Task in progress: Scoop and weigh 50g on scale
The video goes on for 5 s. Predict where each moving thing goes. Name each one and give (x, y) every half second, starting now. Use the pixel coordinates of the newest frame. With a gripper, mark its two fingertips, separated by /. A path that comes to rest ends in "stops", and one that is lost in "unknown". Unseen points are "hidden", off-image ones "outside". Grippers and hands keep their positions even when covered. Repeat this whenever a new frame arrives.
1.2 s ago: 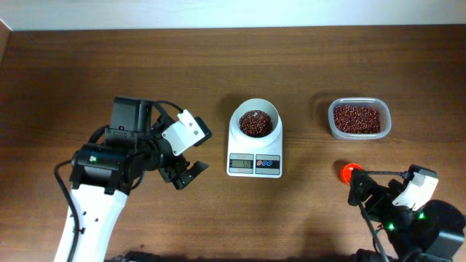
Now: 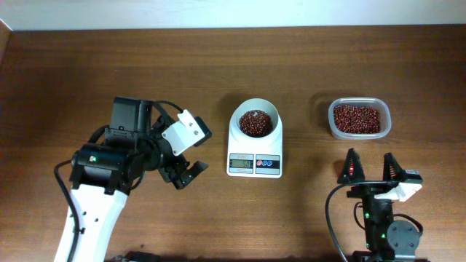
robot's left gripper: (184, 133)/(206, 167) (184, 133)/(206, 167) (184, 133)/(206, 167) (184, 133)/(206, 167) (184, 133)/(206, 167) (184, 133)/(206, 167) (185, 124)/(207, 158) (180, 106)/(206, 143) (150, 136)/(185, 173) (151, 158)/(188, 199) (148, 181)/(186, 219)

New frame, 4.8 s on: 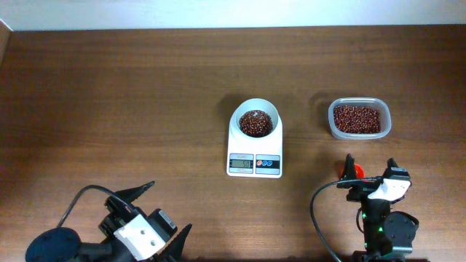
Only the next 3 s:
robot's left gripper: (154, 184)/(189, 225) (133, 169)/(176, 188) (128, 159)/(169, 163) (123, 160)/(163, 160) stops

